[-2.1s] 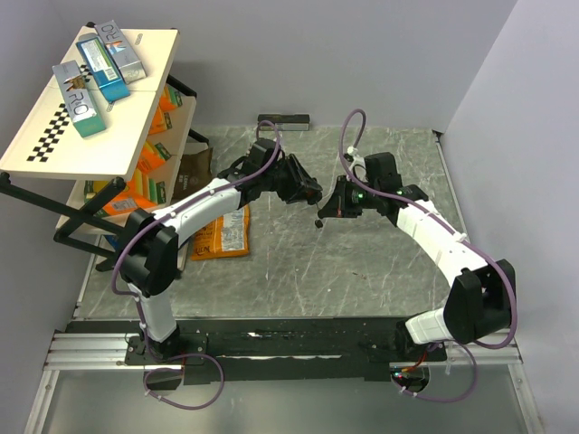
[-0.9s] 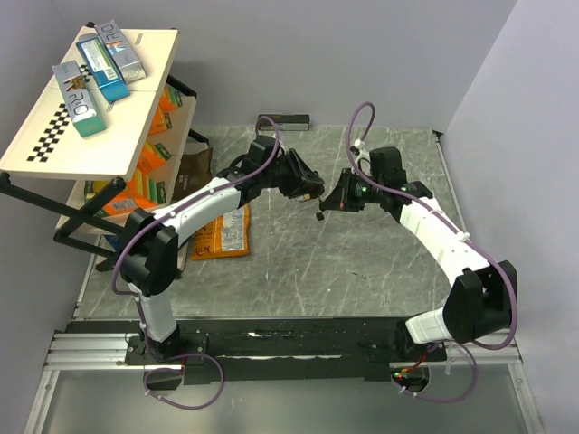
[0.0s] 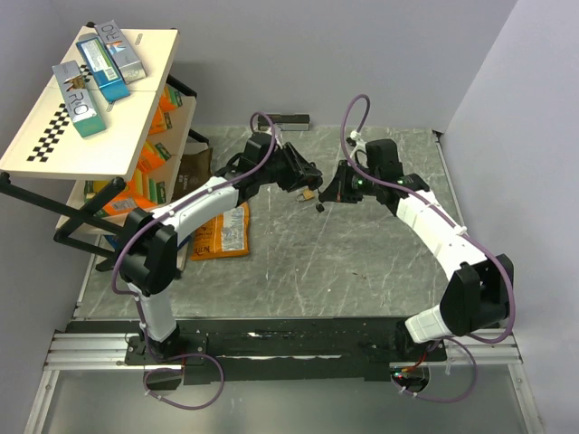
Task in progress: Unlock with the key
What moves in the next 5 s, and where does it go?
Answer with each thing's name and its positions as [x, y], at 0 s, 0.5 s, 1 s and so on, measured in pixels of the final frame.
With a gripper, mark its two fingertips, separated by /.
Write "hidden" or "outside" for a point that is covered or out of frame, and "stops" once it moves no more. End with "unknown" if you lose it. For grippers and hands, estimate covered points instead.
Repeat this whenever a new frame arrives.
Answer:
orange padlock: [315, 181] [314, 179] [314, 178] [314, 174] [314, 166] [315, 157] [319, 140] [318, 143] [323, 137] [324, 147] [325, 162]
black-headed keys on a ring: [320, 204] [319, 200] [319, 199] [318, 193] [318, 185] [318, 176] [321, 163] [319, 166] [322, 163] [324, 172] [326, 185]
robot's left gripper: [313, 181]/[321, 174] [312, 180]/[320, 173] [312, 179]/[320, 172] [313, 176]/[321, 169] [313, 170]/[321, 163] [314, 160]/[322, 153] [318, 144]/[326, 138] [317, 147]/[325, 142] [323, 140]/[331, 137] [324, 141]/[331, 136] [322, 164]/[331, 158]
robot's right gripper: [323, 196]/[323, 196] [322, 192]/[322, 192] [322, 191]/[322, 191] [321, 184]/[321, 184] [320, 177]/[320, 177] [321, 166]/[321, 166] [325, 151]/[325, 151] [322, 157]/[322, 157] [328, 152]/[328, 152] [329, 152]/[329, 152] [338, 163]/[354, 165]

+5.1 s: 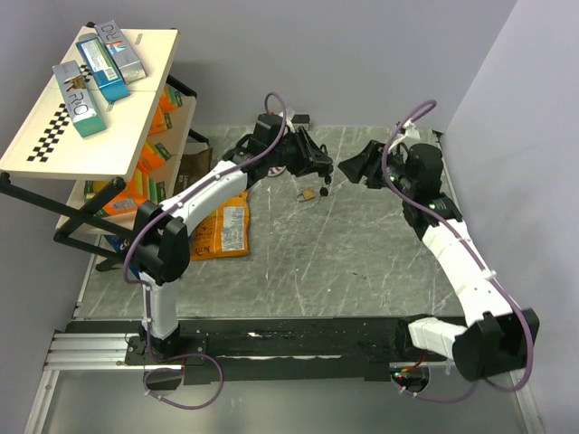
orange padlock: [325, 164] [318, 176] [310, 188] [303, 200] [303, 198] [308, 193] [309, 193] [310, 188] [313, 187] [317, 188] [317, 189]
black-headed keys on a ring: [326, 186] [315, 198] [304, 211] [293, 223] [294, 225] [299, 216] [305, 217] [310, 214] [315, 211] [320, 211] [321, 216]
robot's left gripper: [322, 166]/[330, 160] [316, 195]/[320, 193] [304, 206]/[303, 207] [305, 205]/[303, 206] [304, 202]/[303, 203] [305, 192]/[310, 194] [308, 195]/[318, 196] [304, 192]/[315, 190] [311, 187]/[322, 183] [314, 194]/[324, 188] [311, 188]/[325, 177]
robot's right gripper: [341, 163]/[357, 166] [332, 140]/[350, 133] [315, 167]/[321, 157] [302, 190]/[303, 181] [303, 189]/[303, 189] [309, 182]/[309, 182] [315, 185]/[317, 185] [318, 202]/[330, 201] [313, 203]/[324, 200] [314, 198]/[318, 197] [316, 196]/[320, 196]

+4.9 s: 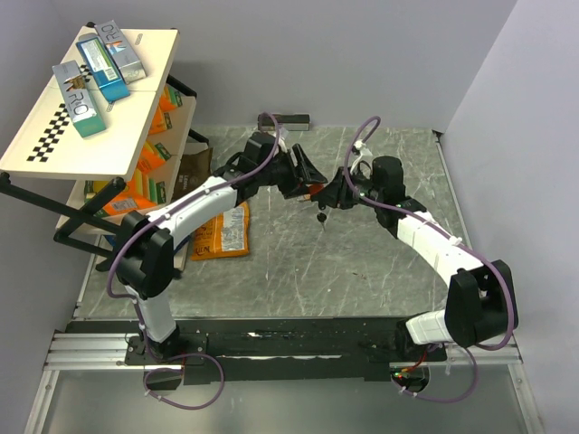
orange padlock: [317, 188] [318, 197] [326, 207] [324, 223] [326, 220] [328, 218] [328, 218] [328, 218] [330, 218] [351, 215] [394, 207]
black-headed keys on a ring: [321, 214] [322, 224] [328, 229] [325, 242] [323, 241] [328, 236] [329, 236] [329, 236] [330, 236] [347, 232] [389, 223]
robot's left gripper: [311, 190]/[325, 179] [323, 180]/[328, 176] [331, 194]/[332, 193] [327, 213]/[329, 212] [320, 209]/[332, 208] [313, 199]/[332, 198] [300, 183]/[320, 180] [279, 185]/[300, 179] [275, 187]/[296, 181] [272, 185]/[293, 178] [270, 187]/[290, 181]
robot's right gripper: [315, 196]/[319, 195] [318, 206]/[321, 205] [325, 213]/[327, 215] [323, 229]/[325, 231] [325, 225]/[328, 228] [329, 221]/[337, 227] [329, 221]/[343, 223] [323, 221]/[339, 218] [320, 227]/[336, 223] [341, 219]/[354, 217] [392, 210]/[406, 209]

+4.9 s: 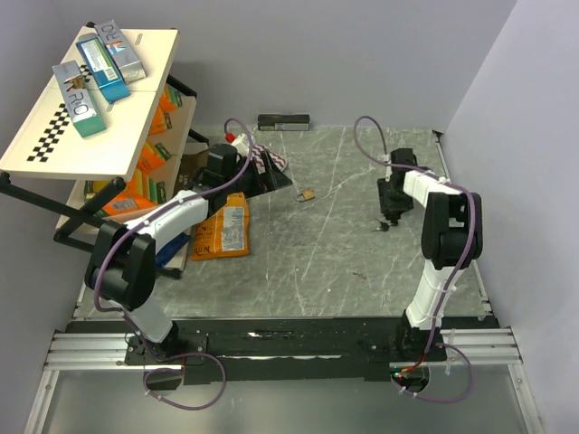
orange padlock: [393, 209] [401, 195] [404, 189] [404, 189] [404, 189] [404, 189] [404, 189] [404, 189] [404, 189] [404, 189] hidden
black-headed keys on a ring: [386, 225] [400, 212] [406, 206] [406, 206] [406, 206] [406, 206] [406, 206] [406, 206] [406, 206] [406, 206] hidden
robot's left gripper: [270, 188]/[291, 181] [270, 187]/[290, 181] [268, 186]/[289, 181] [266, 185]/[288, 180] [263, 193]/[286, 190] [260, 195]/[282, 193] [260, 194]/[282, 193] [260, 194]/[282, 192] [261, 194]/[283, 192] [266, 188]/[287, 184] [273, 180]/[290, 171]
robot's right gripper: [386, 214]/[399, 212] [398, 192]/[411, 190] [393, 192]/[417, 189] [354, 190]/[378, 186] [343, 267]/[359, 265] [352, 270]/[364, 269] [357, 279]/[367, 279] [359, 279]/[363, 279] [359, 277]/[359, 277] [351, 253]/[351, 253] [335, 210]/[335, 210]

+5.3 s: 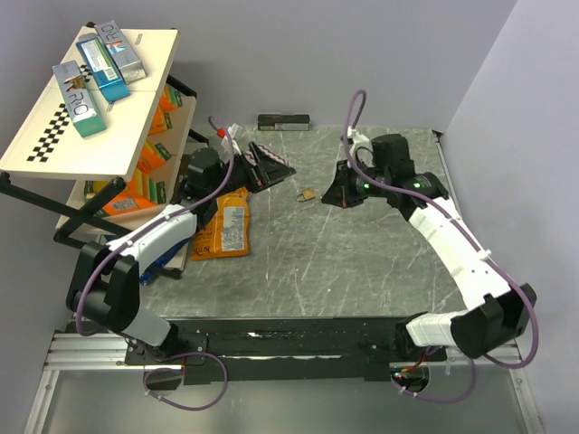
small silver key: hidden [316, 191] [318, 182] [318, 189] [319, 192] [319, 191] [314, 206] [309, 227] [309, 234] [308, 236] [311, 229]
robot's left gripper: [283, 178]/[294, 170] [308, 184]/[305, 183] [318, 191]/[312, 192] [321, 194]/[317, 193] [320, 195]/[317, 194] [319, 194]/[319, 194] [315, 202]/[315, 202] [308, 236]/[308, 236] stops
robot's right gripper: [323, 199]/[323, 199] [315, 191]/[315, 191] [318, 182]/[318, 182] [318, 187]/[318, 187] [320, 189]/[320, 189] [321, 190]/[321, 190] [329, 195]/[337, 190] [316, 214]/[319, 210] [311, 230]/[314, 228] [309, 233]/[310, 233] [309, 232]/[309, 232]

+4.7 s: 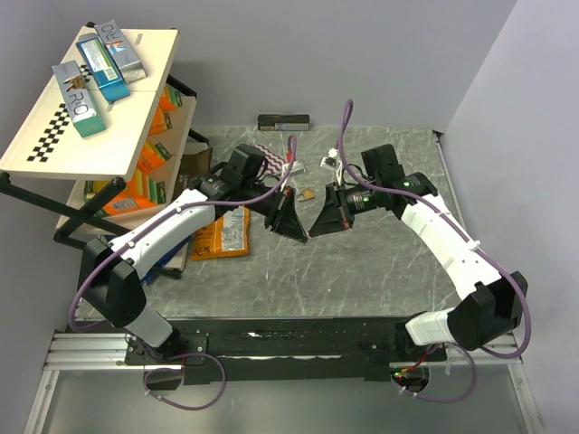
small silver key: [308, 236] [313, 225] [315, 190] [316, 176] [316, 175] [312, 185] [310, 193] [309, 199] [308, 206] [310, 207] [313, 206]
robot's left gripper: [307, 239]/[307, 239] [305, 226]/[310, 233] [301, 180]/[308, 182] [310, 172]/[314, 171] [312, 169]/[313, 168] [312, 174]/[312, 174] [309, 197]/[309, 197] [308, 202]/[308, 202] [309, 203]/[309, 203] [310, 202]/[310, 202] [310, 197]/[313, 204]
robot's right gripper: [309, 234]/[309, 234] [316, 222]/[316, 222] [319, 188]/[319, 188] [318, 175]/[318, 175] [318, 174]/[318, 174] [318, 179]/[322, 178] [323, 197]/[326, 193] [308, 213]/[310, 211] stops

